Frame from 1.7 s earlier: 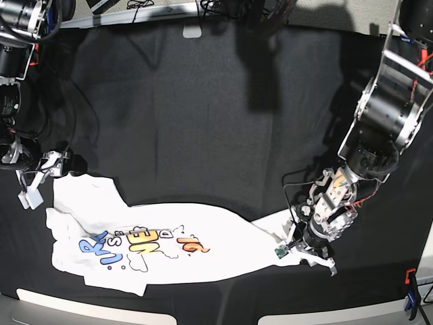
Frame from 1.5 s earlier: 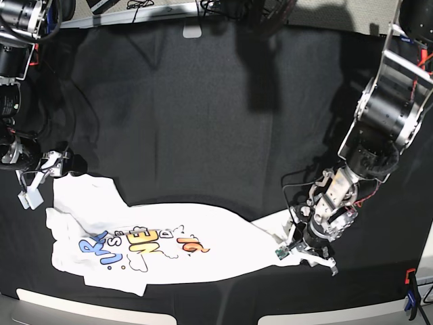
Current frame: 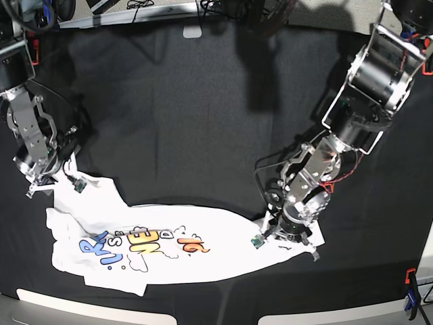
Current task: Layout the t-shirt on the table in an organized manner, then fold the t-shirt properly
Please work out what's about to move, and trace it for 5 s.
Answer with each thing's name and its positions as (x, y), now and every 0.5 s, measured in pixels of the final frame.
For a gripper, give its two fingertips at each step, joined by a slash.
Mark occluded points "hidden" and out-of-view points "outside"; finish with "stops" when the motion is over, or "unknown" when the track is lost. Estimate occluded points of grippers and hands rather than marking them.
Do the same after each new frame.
white printed t-shirt: (165, 240) (165, 240) (165, 240) (170, 227) (175, 215) (180, 202) (188, 175) (196, 149) (201, 130) (199, 137) (197, 148)
robot's left gripper: (290, 245)/(290, 245) (295, 244)/(295, 244) (295, 244)/(295, 244) (303, 244)/(303, 244) (343, 197)/(343, 196) (363, 152)/(363, 152) (373, 107)/(372, 106) (378, 74)/(378, 73) (379, 40)/(379, 40) (377, 75)/(376, 75) (367, 111)/(367, 111)
robot's right gripper: (73, 157)/(61, 176) (75, 165)/(62, 184) (73, 171)/(69, 176) (80, 159)/(80, 160) (79, 130)/(79, 130) (65, 100)/(64, 101) (66, 63)/(65, 63) (52, 32)/(51, 33) (48, 26)/(48, 26) (43, 46)/(42, 47) (50, 95)/(49, 95)

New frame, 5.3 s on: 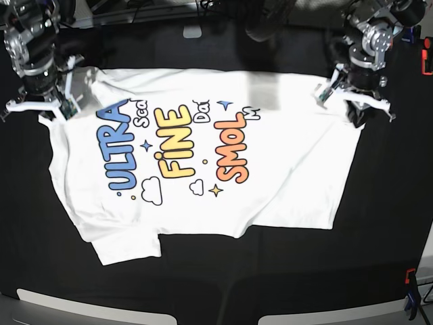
white printed t-shirt: (198, 153) (196, 155) (196, 159) stops
robot's left gripper: (361, 129)/(360, 129) (348, 137)/(348, 137) (366, 145)/(366, 145) (363, 148)/(362, 148) (366, 154)/(366, 154) (367, 155)/(365, 154) (378, 166)/(365, 159) (328, 98)/(322, 86) (342, 118)/(337, 109) (343, 113)/(343, 113) (343, 113)/(343, 113)
robot's right gripper: (56, 115)/(56, 116) (62, 140)/(61, 141) (55, 142)/(54, 143) (58, 147)/(57, 147) (65, 158)/(64, 159) (73, 161)/(58, 168) (69, 153)/(50, 162) (83, 120)/(63, 133) (95, 106)/(76, 121) (83, 78)/(68, 94) (84, 79)/(70, 95)

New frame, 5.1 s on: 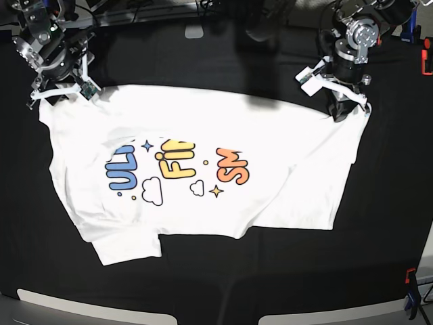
white printed t-shirt: (196, 162) (196, 162) (198, 160) (200, 150) (199, 129) (200, 115) (200, 111) stops
robot's left gripper: (343, 113)/(343, 113) (343, 113)/(343, 113) (347, 114)/(347, 113) (349, 108)/(348, 107) (351, 76)/(351, 75) (349, 49)/(349, 48) (358, 54)/(352, 43) (385, 44)/(378, 33) (411, 90)/(402, 81) (368, 178)/(353, 171) (355, 203)/(344, 203)
robot's right gripper: (84, 80)/(70, 97) (90, 84)/(80, 102) (84, 86)/(84, 86) (76, 91)/(76, 91) (72, 51)/(72, 52) (71, 40)/(70, 41) (65, 36)/(58, 52) (83, 36)/(73, 52) (74, 81)/(60, 94) (87, 135)/(70, 144) (85, 167)/(67, 170)

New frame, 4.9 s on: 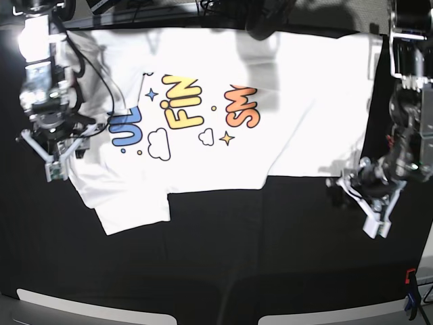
robot's left gripper: (352, 202)/(339, 201) (352, 175)/(343, 176) (384, 187)/(374, 189) (361, 172)/(351, 173) (343, 164)/(337, 165) (341, 166)/(340, 166) (340, 169)/(339, 169) (339, 167)/(338, 167) (339, 167)/(339, 167) (341, 180)/(340, 181) (333, 182)/(332, 182)
robot's right gripper: (83, 159)/(65, 162) (105, 163)/(88, 169) (106, 157)/(89, 163) (110, 155)/(94, 161) (110, 156)/(94, 162) (92, 188)/(75, 191) (94, 225)/(79, 224) (99, 201)/(85, 199) (105, 201)/(105, 201) (110, 211)/(110, 211) (108, 214)/(108, 214)

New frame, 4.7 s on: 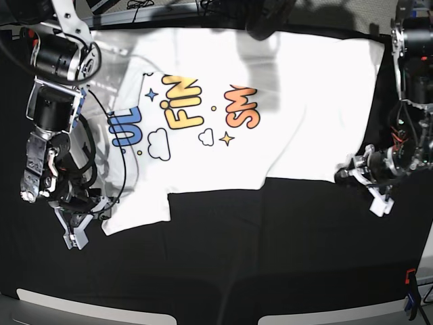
white printed t-shirt: (201, 112) (203, 122) (205, 132) (208, 137) (208, 130) (208, 121) (207, 111) stops
robot's left gripper: (336, 178)/(336, 178) (342, 201)/(341, 200) (357, 218)/(356, 217) (361, 217)/(361, 217) (369, 185)/(368, 185) (368, 141)/(367, 140) stops
robot's right gripper: (109, 216)/(109, 216) (99, 218)/(99, 218) (73, 222)/(73, 222) (70, 224)/(70, 224) (47, 171)/(46, 171) (35, 122)/(35, 122) (43, 121)/(32, 123) (37, 156)/(24, 157) (54, 157)/(42, 156) (93, 156)/(80, 160) (87, 151)/(74, 153)

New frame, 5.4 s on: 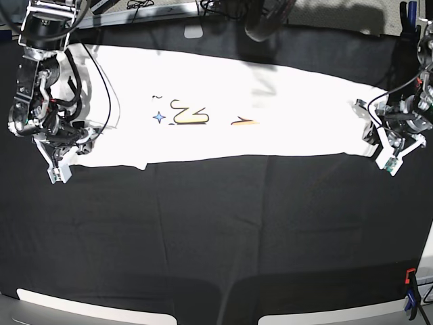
robot's left gripper: (370, 140)/(369, 140) (370, 140)/(369, 140) (369, 140)/(369, 140) (369, 140)/(369, 140) (369, 140)/(369, 140) (370, 140)/(369, 140) (367, 147)/(366, 147) (371, 143)/(360, 136) (357, 118)/(347, 108) (367, 132)/(355, 125) (383, 154)/(370, 149)
robot's right gripper: (92, 152)/(91, 152) (95, 149)/(87, 150) (88, 162)/(87, 163) (89, 144)/(87, 145) (88, 145)/(88, 146) (94, 122)/(94, 122) (91, 72)/(90, 72) (77, 82)/(76, 82) (72, 83)/(72, 84) (70, 83)/(56, 90) (82, 115)/(65, 121)

